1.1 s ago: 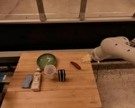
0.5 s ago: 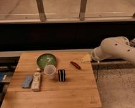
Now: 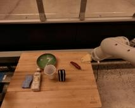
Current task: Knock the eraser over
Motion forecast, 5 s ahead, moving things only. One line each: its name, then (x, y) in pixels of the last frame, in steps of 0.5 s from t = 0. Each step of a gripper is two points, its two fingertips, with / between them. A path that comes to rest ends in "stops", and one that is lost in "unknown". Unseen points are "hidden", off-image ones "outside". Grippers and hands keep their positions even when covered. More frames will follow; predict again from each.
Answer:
black and white striped eraser: (62, 75) (62, 75) (62, 75) (62, 75) (62, 75) (62, 75) (62, 75) (62, 75) (62, 75) (62, 75) (60, 71)
robot's right gripper: (82, 61)/(96, 57) (82, 61)/(95, 58) (86, 60)/(91, 59) (84, 62)/(85, 61) (77, 71)/(78, 70) (77, 71)/(78, 70) (71, 75)/(72, 75) (66, 82)/(66, 82) (61, 83)/(62, 82) (62, 77)/(63, 76) (61, 68)/(61, 68)

